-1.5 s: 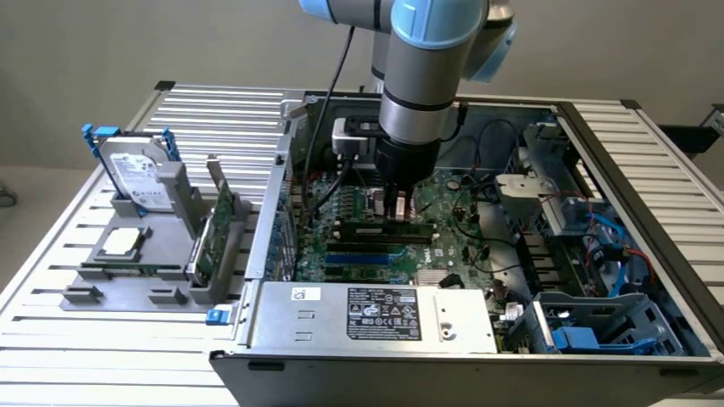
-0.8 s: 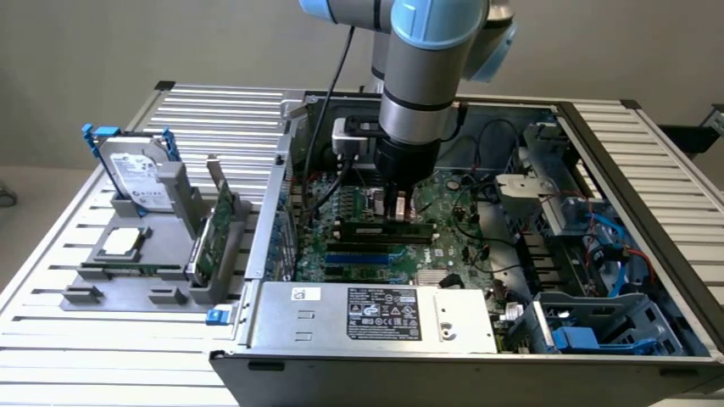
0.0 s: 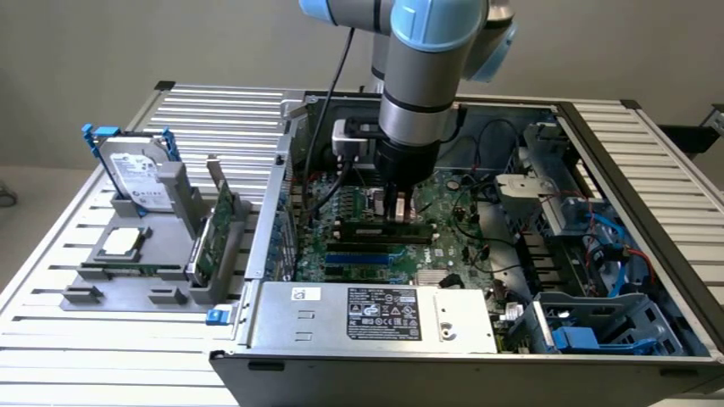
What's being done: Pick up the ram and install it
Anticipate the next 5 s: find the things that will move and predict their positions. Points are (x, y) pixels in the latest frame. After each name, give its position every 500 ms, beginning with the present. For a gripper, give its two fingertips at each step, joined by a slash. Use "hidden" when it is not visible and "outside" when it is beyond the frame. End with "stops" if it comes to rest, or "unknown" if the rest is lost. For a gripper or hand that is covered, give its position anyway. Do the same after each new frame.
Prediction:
gripper: (388, 229)/(388, 231) (388, 229)/(388, 231) (388, 229)/(388, 232) (387, 225)/(388, 237) (388, 218)/(388, 239) (388, 212)/(389, 233) (388, 210)/(389, 226) (388, 212)/(388, 219) stops

